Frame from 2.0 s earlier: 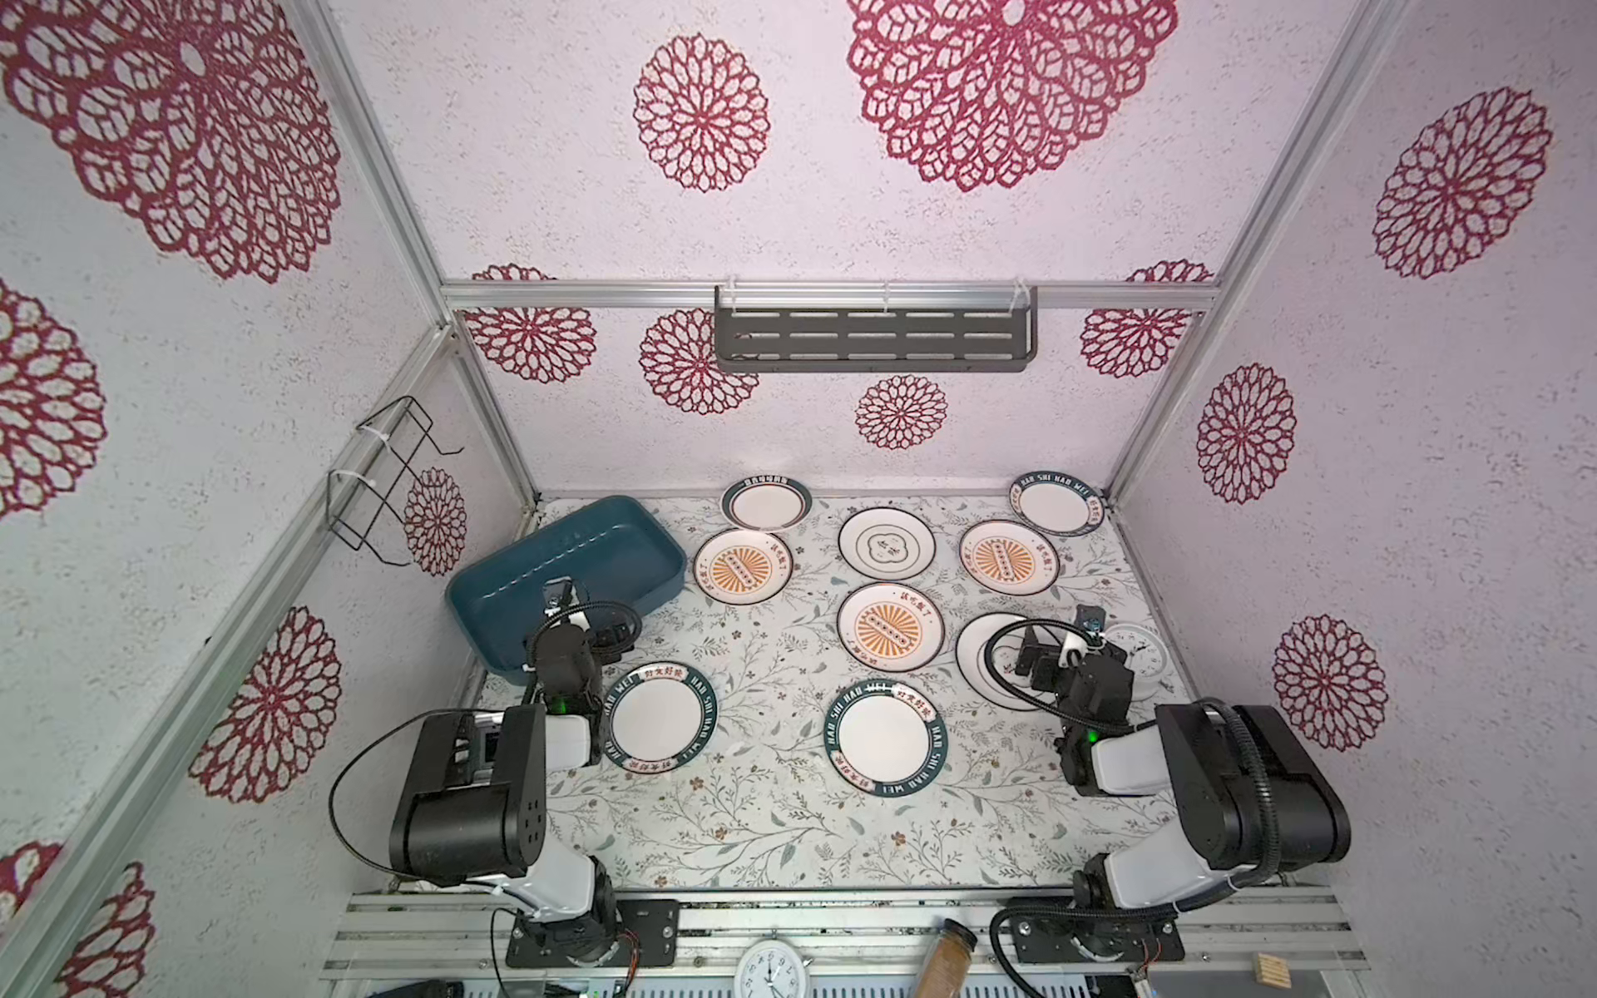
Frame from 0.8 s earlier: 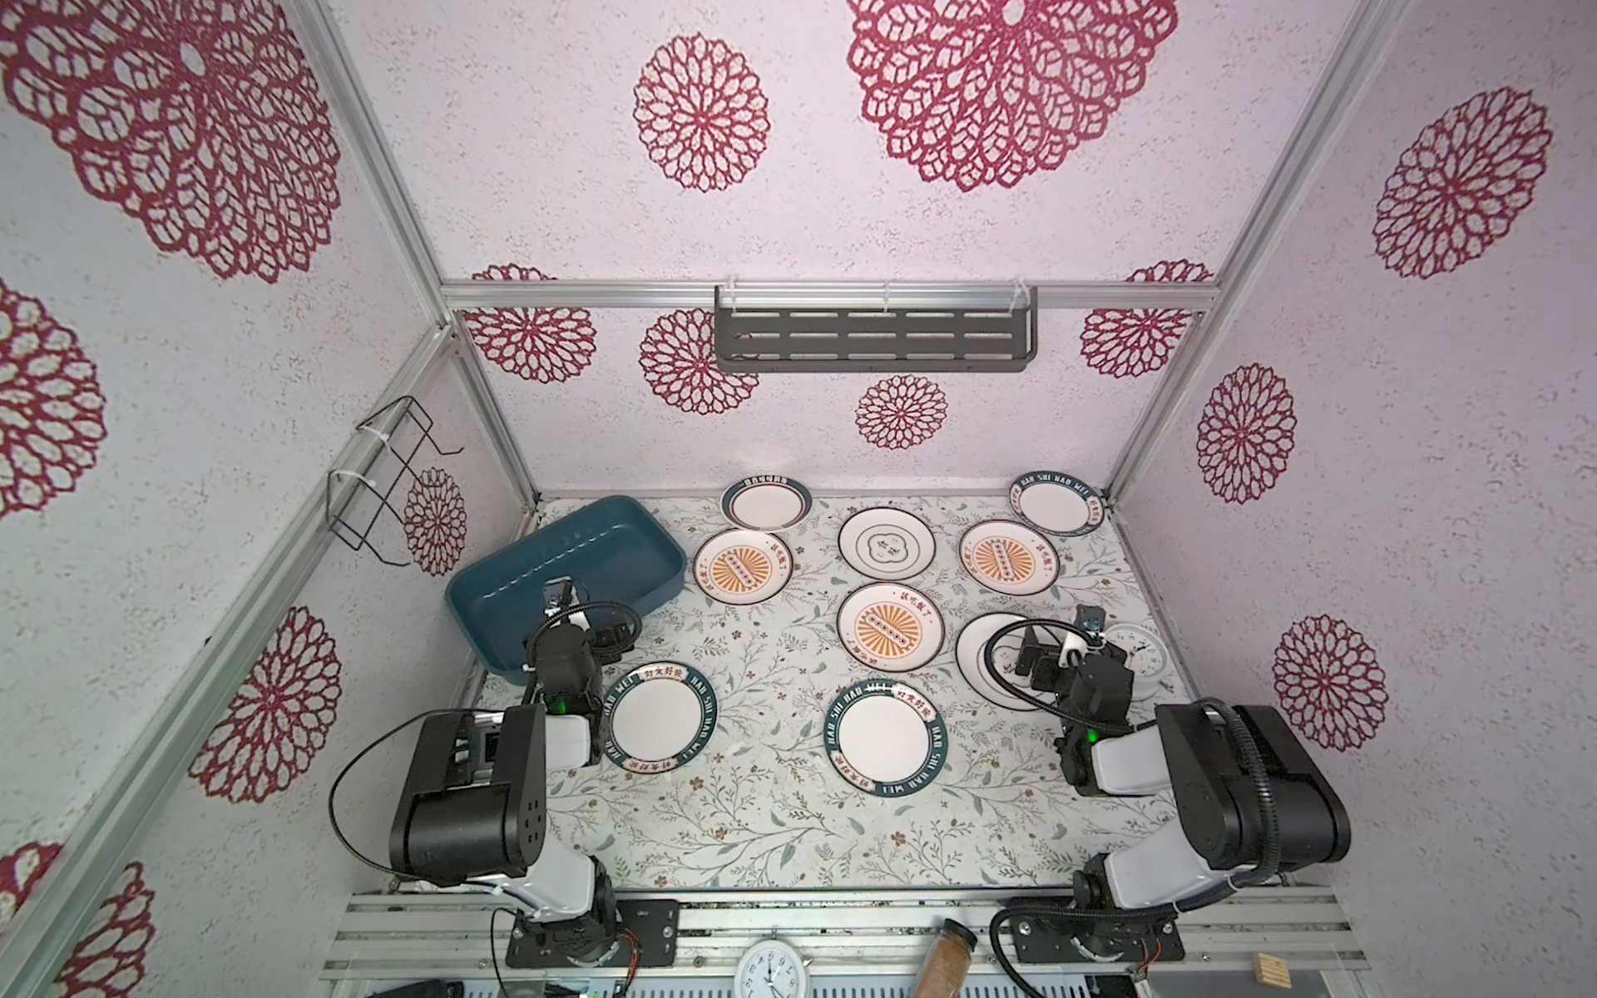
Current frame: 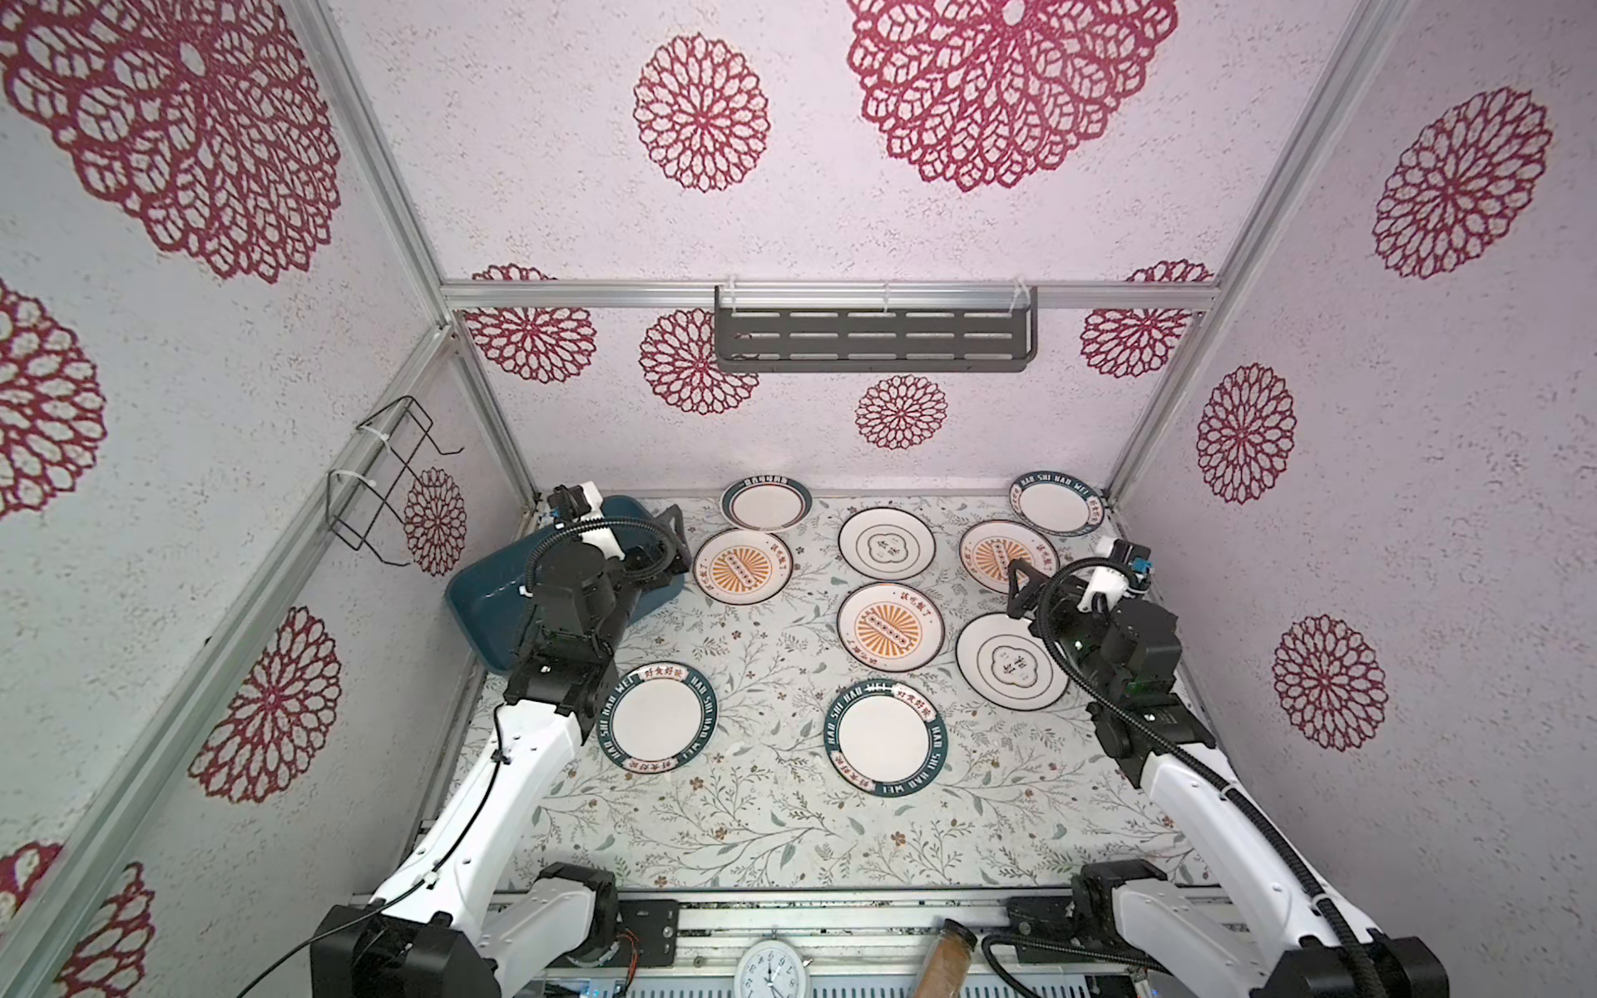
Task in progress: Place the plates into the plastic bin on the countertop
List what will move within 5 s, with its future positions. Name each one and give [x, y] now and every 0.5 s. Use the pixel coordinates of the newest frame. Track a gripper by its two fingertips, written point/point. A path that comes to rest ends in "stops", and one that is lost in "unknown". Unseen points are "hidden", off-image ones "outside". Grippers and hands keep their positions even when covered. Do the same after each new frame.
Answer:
green-rimmed plate: [886, 736] [886, 736] [886, 736] [886, 736] [886, 736] [874, 738] [867, 694] [861, 620] [852, 585] stops
robot's left gripper: [617, 529]/[676, 510] [752, 581]/[794, 558] [760, 574]/[797, 548] [804, 623]/[850, 613] [808, 629]/[854, 621] [806, 633]/[852, 624] [790, 622]/[836, 610] [753, 591]/[796, 576] [768, 600]/[800, 586] [788, 592]/[797, 587] [791, 585]/[793, 583]
robot's right gripper: [1010, 564]/[1063, 576] [903, 605]/[939, 617] [897, 616]/[937, 632] [914, 707]/[949, 726] [914, 733]/[942, 748] [919, 742]/[923, 744] [917, 706]/[918, 706] [920, 605]/[921, 606] [905, 589]/[906, 589] [903, 580]/[904, 580] [895, 568]/[909, 579]

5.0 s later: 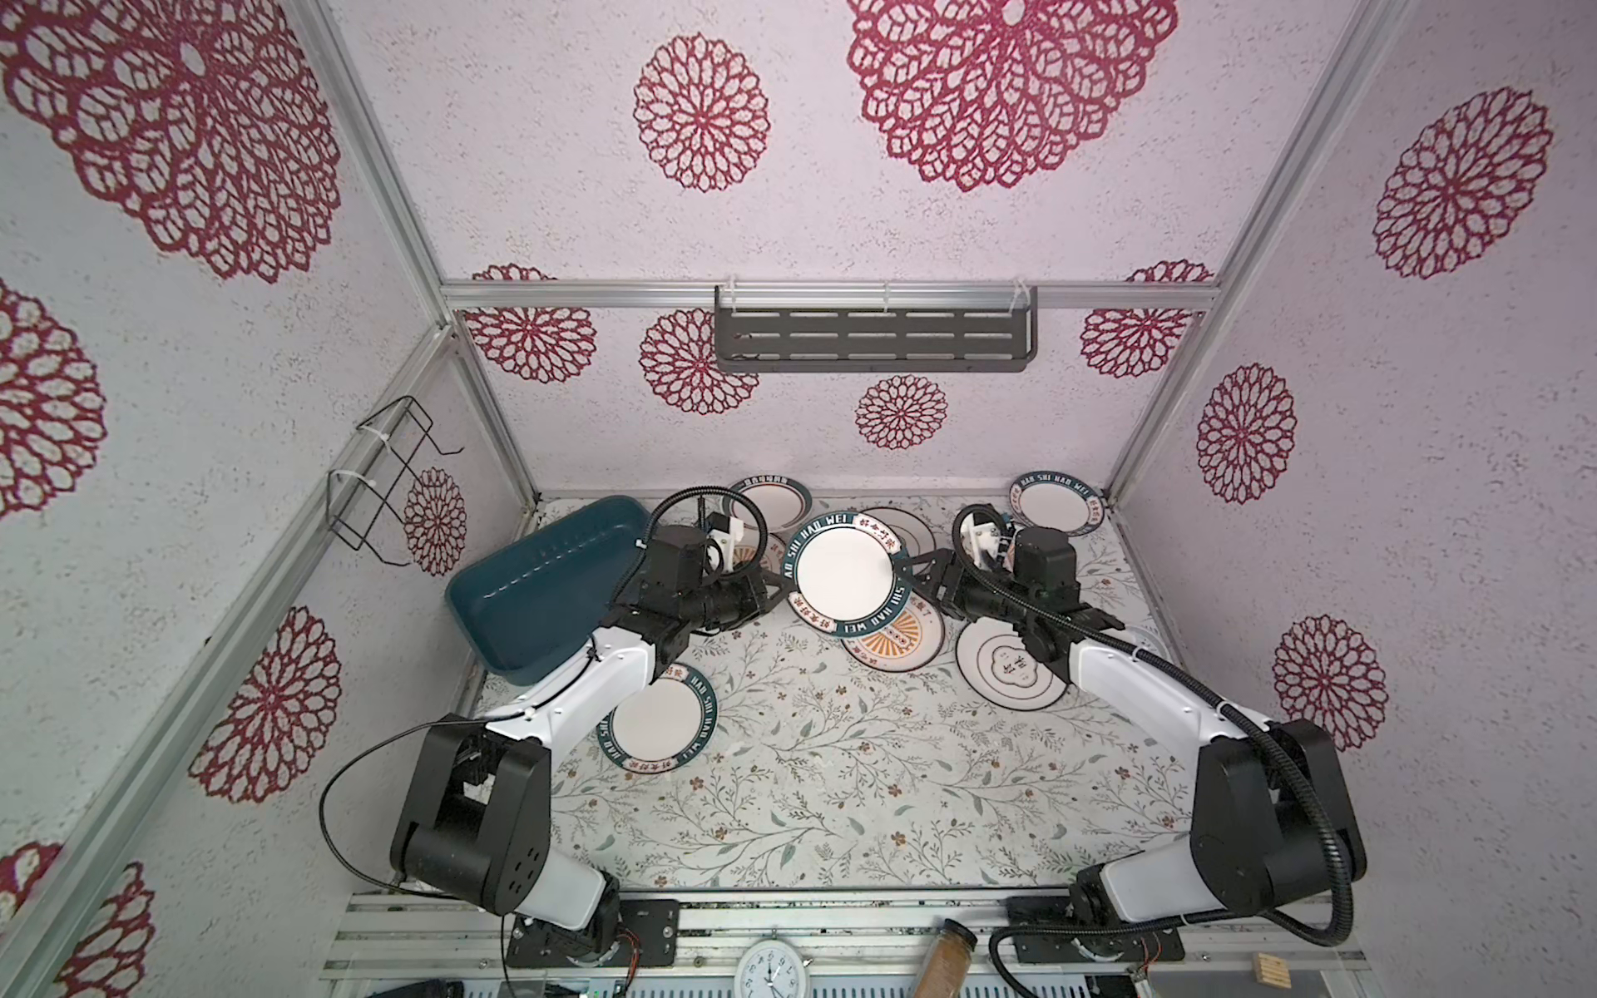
green-rimmed plate: [846, 574] [749, 569] [634, 556] [611, 567] stops
robot's left gripper: [790, 585]/[792, 584] [704, 597]/[706, 595] [599, 592]/[600, 589] [569, 606]/[570, 603] [569, 605]/[570, 603] [574, 605]/[575, 602] [567, 611]/[575, 585] [539, 596]/[563, 552] [565, 606]/[607, 563] [579, 720]/[619, 668] [609, 750]/[640, 705]
robot's right gripper: [895, 567]/[910, 579] [918, 549]/[945, 564] [939, 551]/[972, 566] [965, 558]/[1004, 577] [980, 570]/[1022, 590] [970, 572]/[1010, 592] [936, 579]/[974, 595] [875, 601]/[914, 611] [820, 594]/[860, 599] [756, 622]/[790, 623] [738, 643]/[769, 643]

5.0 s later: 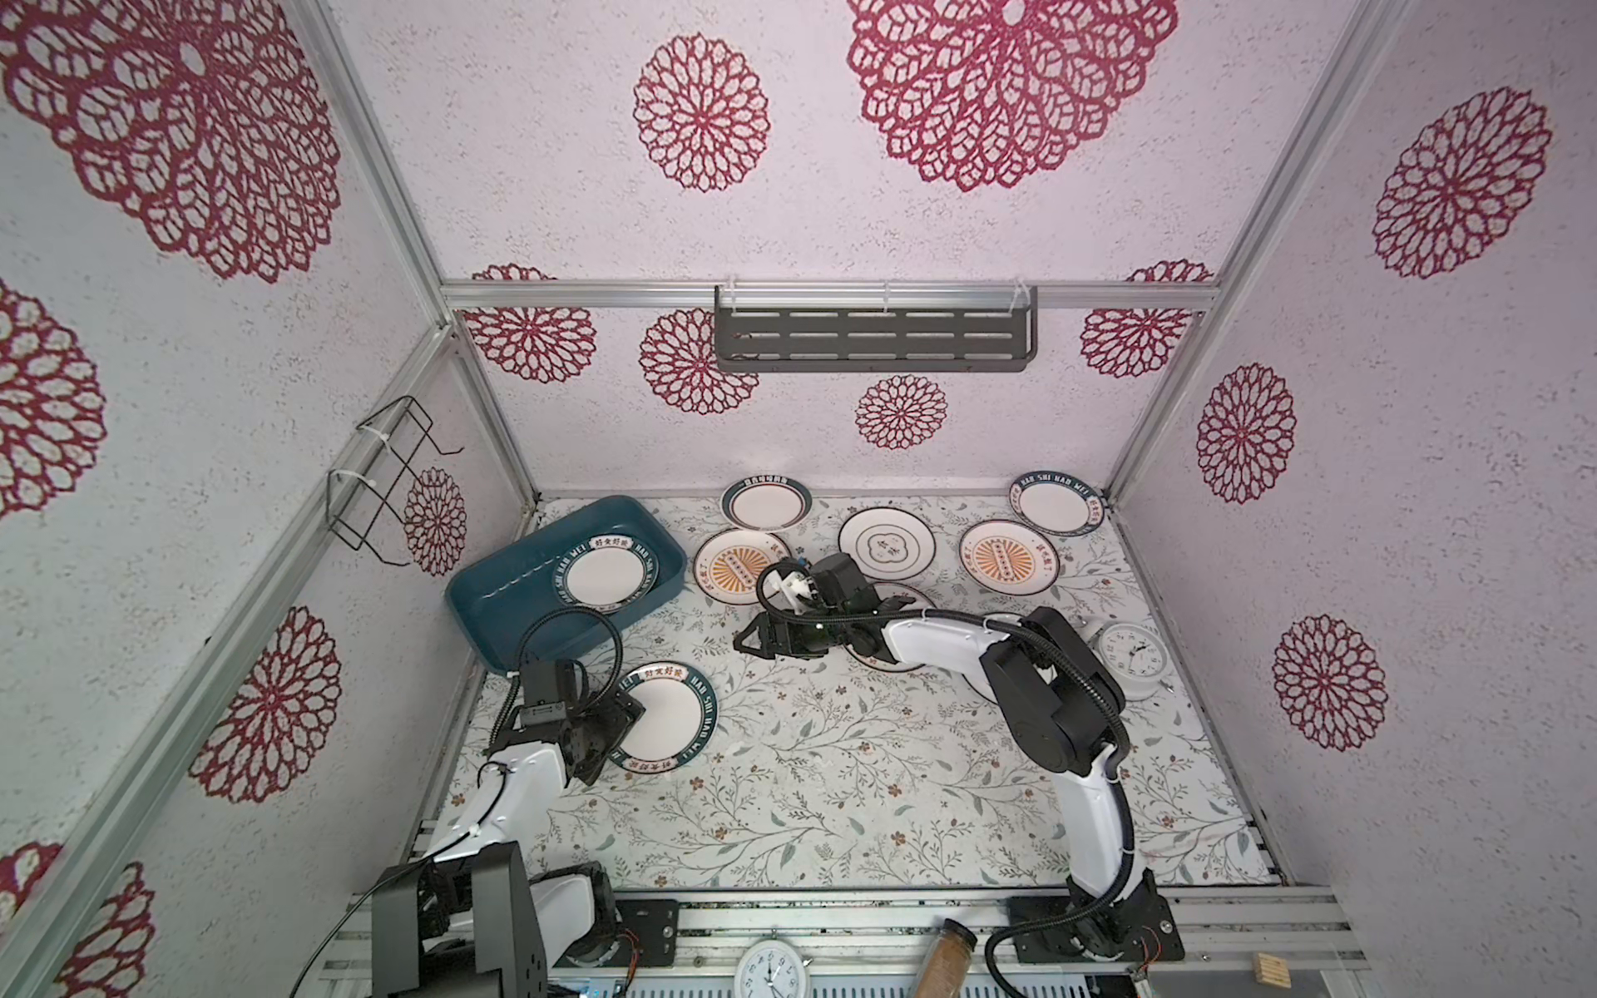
green-rimmed plate: [656, 716] [679, 699] [690, 680] [695, 632] [680, 575] [646, 561] [615, 557] [610, 547] [604, 538] [611, 550] [620, 569]
robot's left gripper: [609, 750]/[640, 705] [632, 723]/[644, 704] [646, 707]/[648, 704] [646, 663]/[648, 660] [633, 589]/[635, 587] [581, 573]/[583, 571] [578, 581]/[579, 579] [574, 574]/[575, 572] [566, 563]/[567, 561] [571, 573]/[573, 571] [582, 585]/[583, 583]
robot's right gripper: [738, 643]/[769, 643] [735, 650]/[764, 652] [737, 652]/[766, 654] [781, 589]/[811, 594] [844, 539]/[891, 540] [899, 508]/[957, 507] [895, 510]/[953, 507] [905, 511]/[964, 510] stops

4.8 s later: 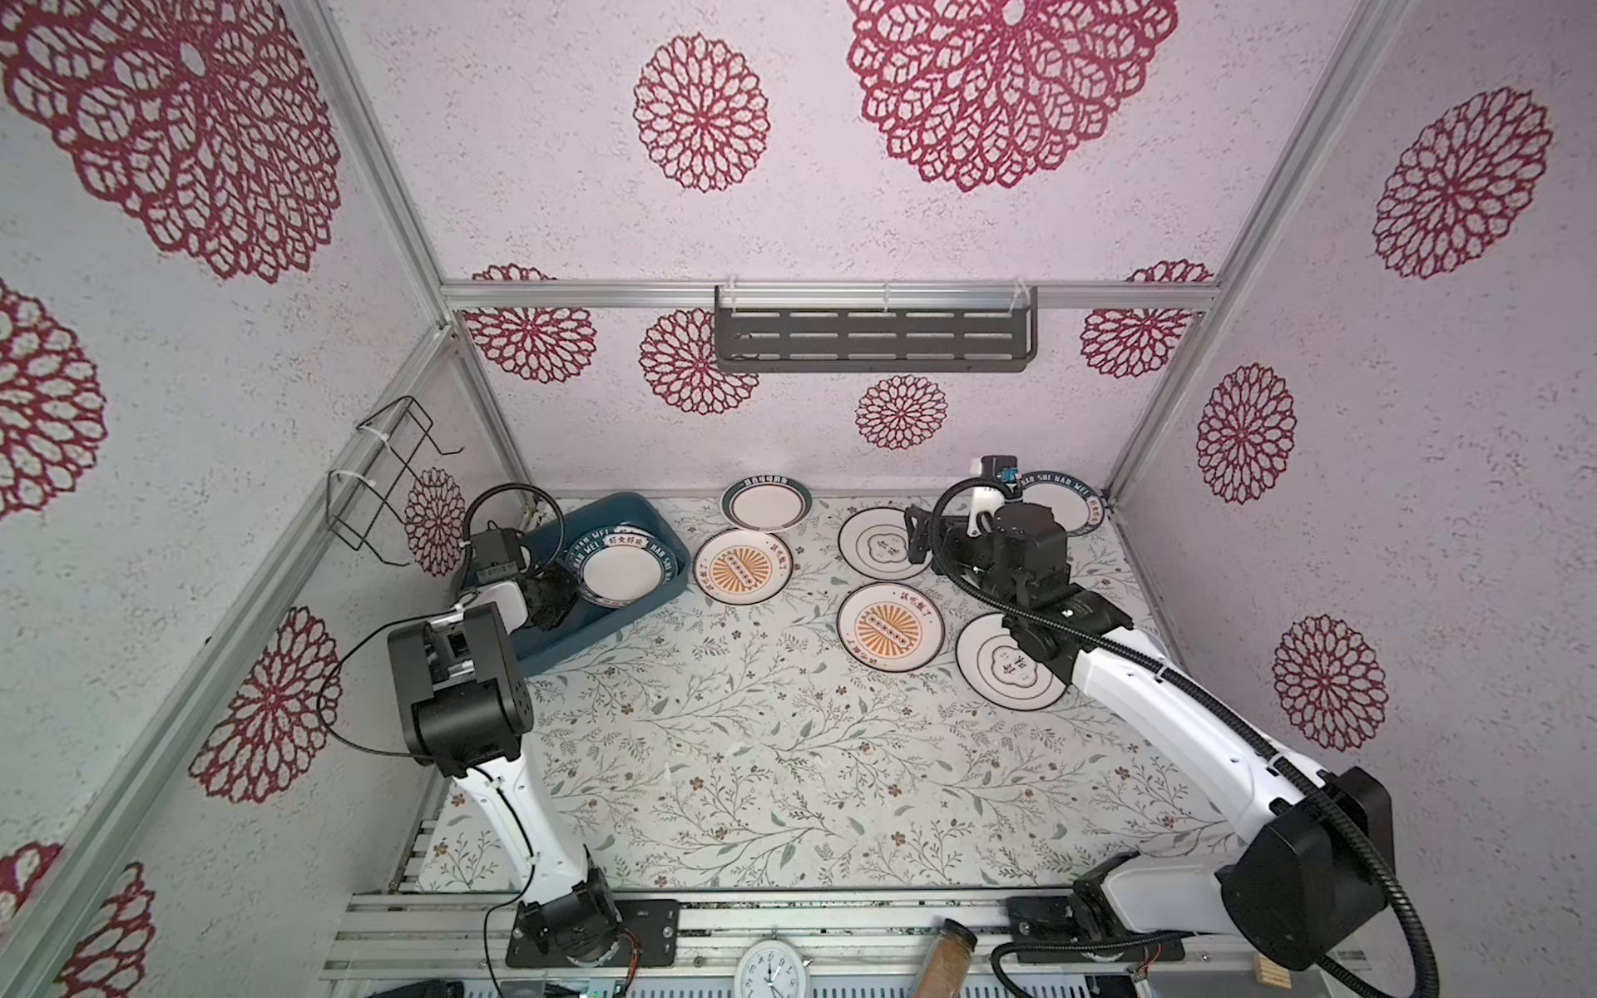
robot's left gripper: [583, 589]/[584, 586] [579, 580]/[581, 577] [574, 590]/[582, 578] [550, 583]/[578, 546] [589, 559]/[635, 527] [675, 548]/[725, 529] [724, 560]/[774, 545] [781, 576]/[830, 565] [812, 584]/[861, 576] [804, 578]/[856, 574] [829, 570]/[878, 568]
robot's right gripper: [908, 511]/[968, 512] [908, 516]/[968, 516] [908, 515]/[968, 516] [909, 519]/[968, 521] [926, 533]/[981, 544] [997, 575]/[1045, 607] [1021, 644]/[1055, 687] [1033, 667]/[1058, 707] [1033, 675]/[1046, 701] [1037, 688]/[1039, 693] [1053, 686]/[1054, 687]

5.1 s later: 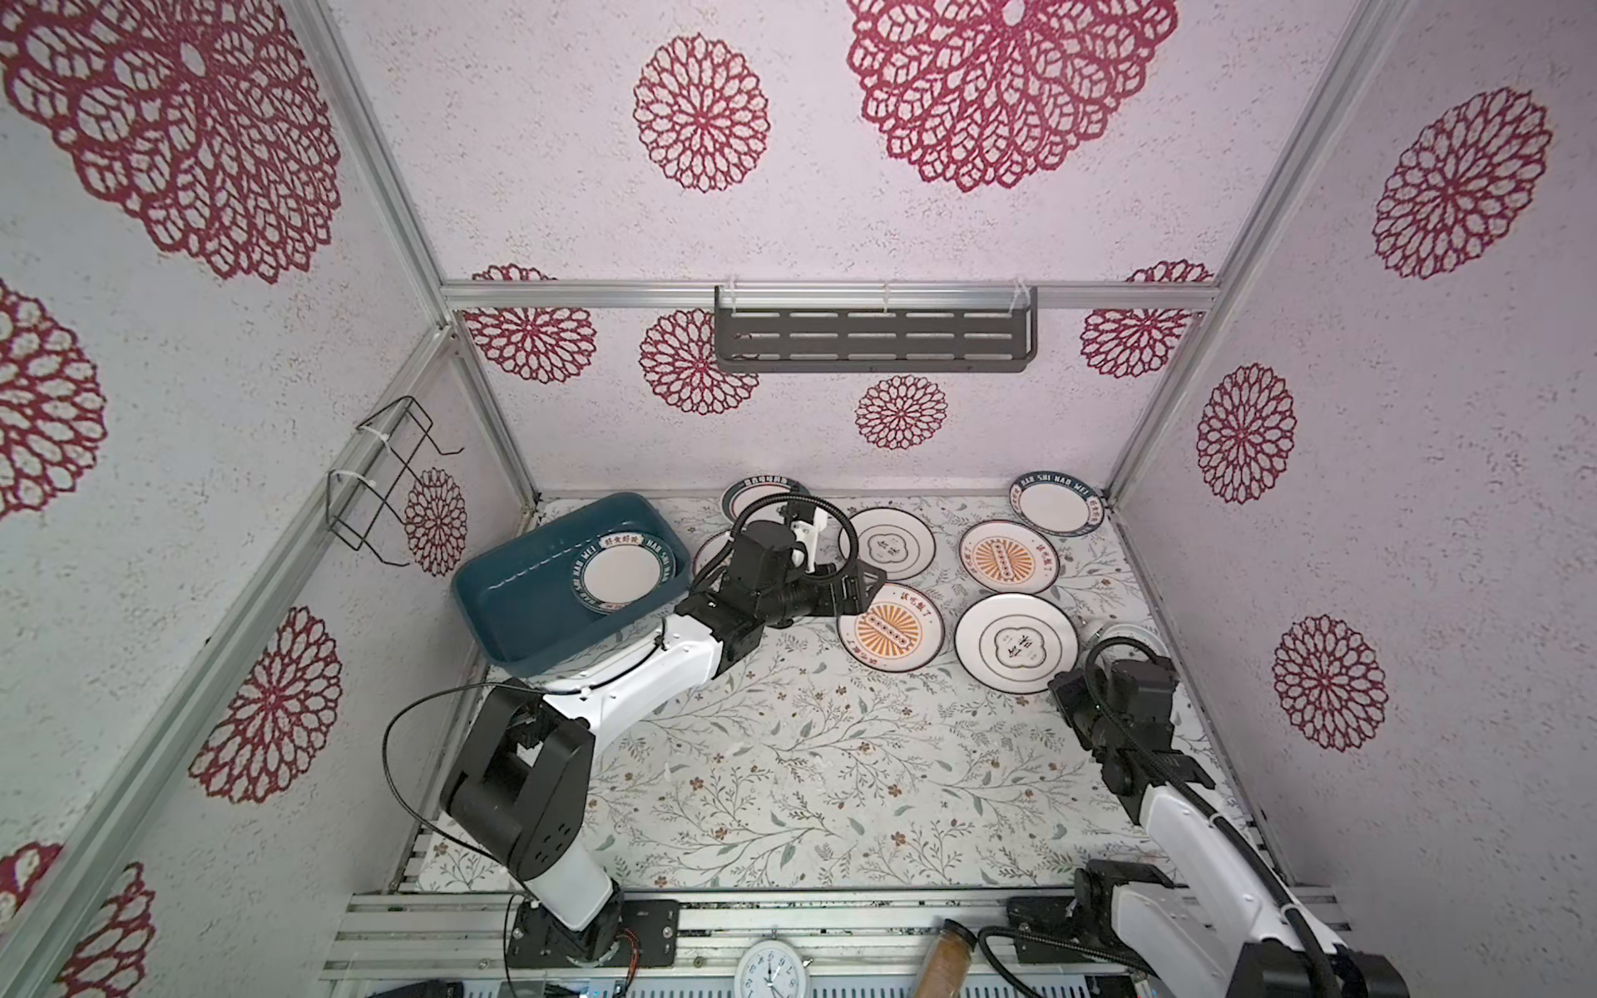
white plate with thin dark rings: [1016, 641] [964, 597] [943, 579] [923, 580] [883, 566] [816, 540] [745, 534] [680, 541] [620, 551] [601, 544] [618, 531]
robot's left gripper: [834, 578]/[883, 575] [848, 594]/[894, 592] [865, 591]/[892, 588] [871, 586]/[874, 586] [828, 586]/[830, 584] [778, 566]/[780, 564] [702, 562]/[704, 560] [646, 549]/[648, 547] [587, 580]/[589, 578] [572, 575]/[573, 573] [591, 560]/[592, 557]
robot's right gripper: [1058, 671]/[1059, 672] [1015, 620]/[1016, 620] [982, 597]/[982, 598] [973, 593]/[981, 604] [970, 580]/[993, 605] [968, 574]/[996, 602] [959, 550]/[987, 576] [947, 547]/[975, 572] [947, 544]/[973, 569] [938, 546]/[964, 571] [952, 545]/[978, 569]

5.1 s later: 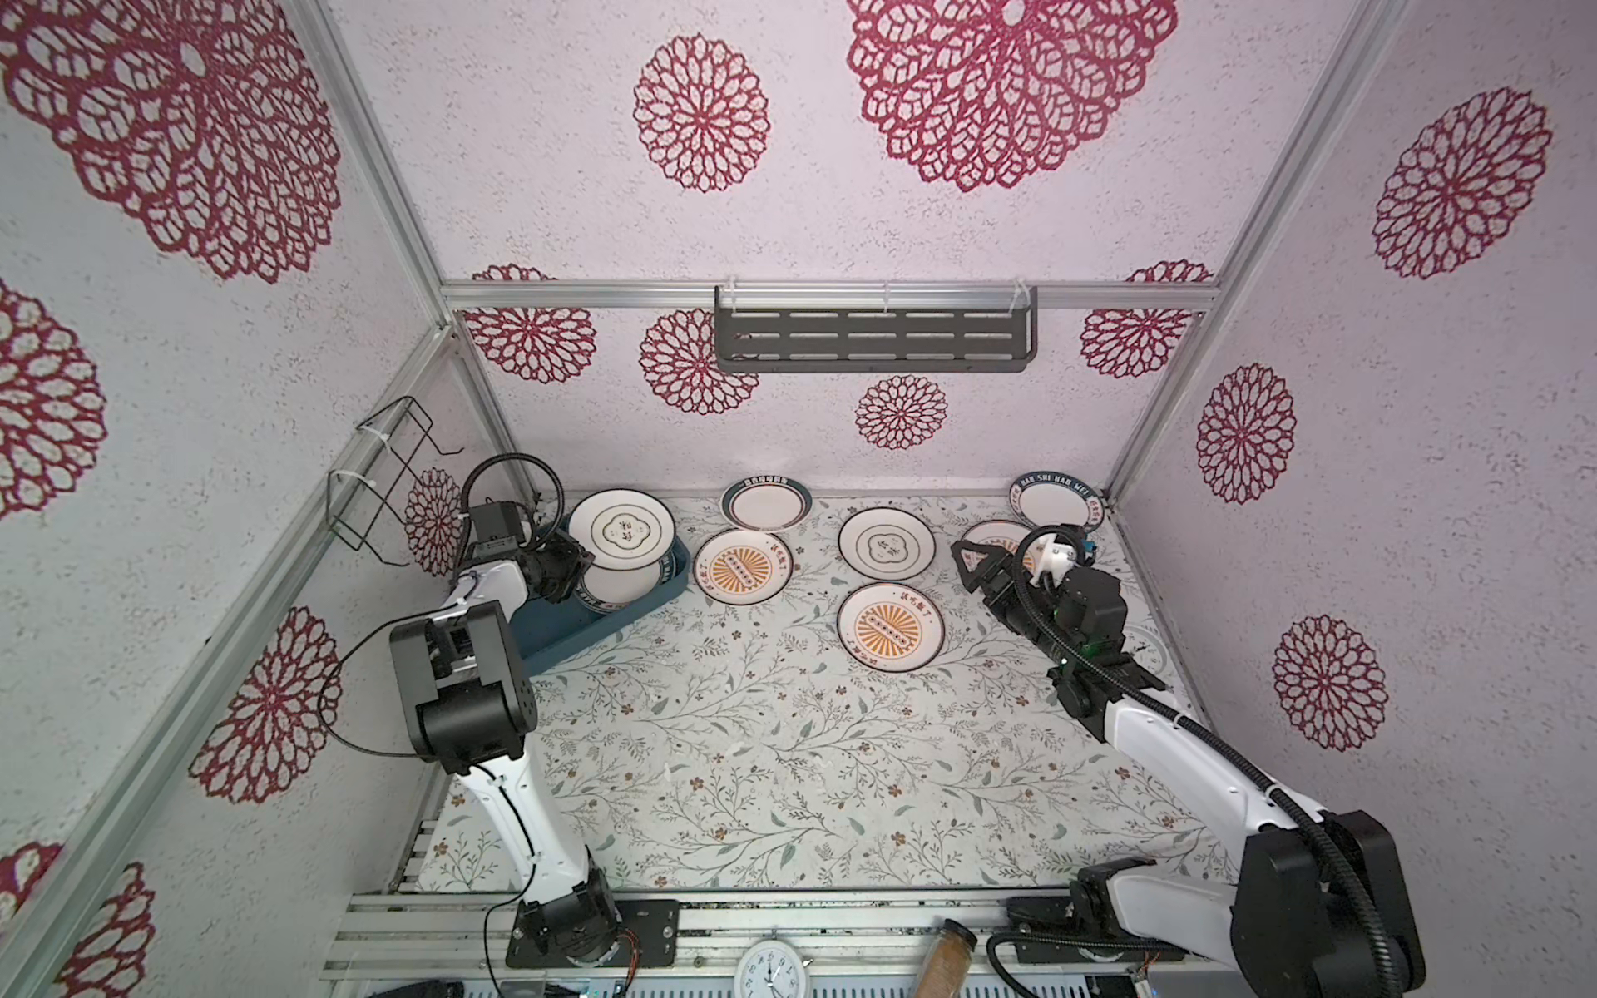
white plate with thin dark rings: [621, 529] [612, 548] [616, 568] [622, 571] [624, 571] [624, 571] [624, 571] [624, 571] [624, 571] [624, 571] hidden
orange sunburst plate: [891, 626] [891, 626] [891, 626] [891, 626] [891, 626] [891, 626] [891, 626] [891, 626] [891, 609] [891, 592] [847, 565]
robot's left gripper: [591, 560]/[592, 558] [585, 574]/[586, 572] [588, 590]/[590, 586] [572, 611]/[601, 578] [563, 562]/[615, 530] [682, 537]/[727, 519] [725, 551]/[756, 527] [723, 550]/[755, 527] [717, 547]/[751, 526] [720, 545]/[753, 524] [749, 563]/[782, 543]
robot's right gripper: [954, 547]/[981, 572] [955, 557]/[985, 583] [956, 559]/[987, 585] [965, 565]/[999, 594] [957, 574]/[995, 605] [934, 593]/[970, 624] [920, 616]/[946, 642] [927, 630]/[935, 639] [927, 630]/[928, 631] [947, 613]/[947, 614] [899, 562]/[900, 563]

